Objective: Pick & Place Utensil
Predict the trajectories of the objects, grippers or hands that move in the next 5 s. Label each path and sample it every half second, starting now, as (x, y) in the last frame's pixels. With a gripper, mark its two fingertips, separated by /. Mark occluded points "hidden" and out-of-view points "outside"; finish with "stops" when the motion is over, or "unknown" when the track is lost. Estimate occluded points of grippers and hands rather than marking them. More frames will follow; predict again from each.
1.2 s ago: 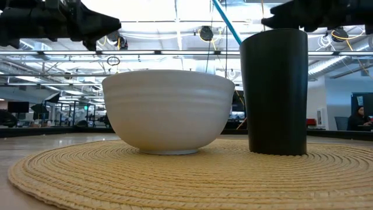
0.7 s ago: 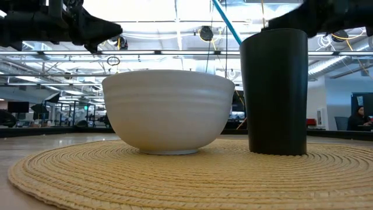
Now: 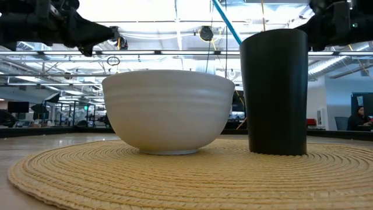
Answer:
robot's left gripper: (115, 34)/(114, 31) (101, 30)/(98, 28) (90, 34)/(88, 32) (89, 38)/(87, 36) (88, 36)/(84, 34) (82, 42)/(77, 41) (83, 39)/(79, 39) (86, 47)/(83, 47) stops
robot's right gripper: (274, 41)/(269, 45) (290, 35)/(283, 42) (290, 47)/(284, 53) (291, 46)/(285, 52) (291, 51)/(285, 57) (291, 65)/(284, 70) stops

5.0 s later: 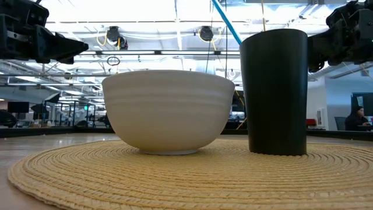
robot's right gripper: (291, 64)/(284, 69) (291, 64)/(284, 69) (301, 61)/(289, 67) (307, 58)/(292, 65) stops

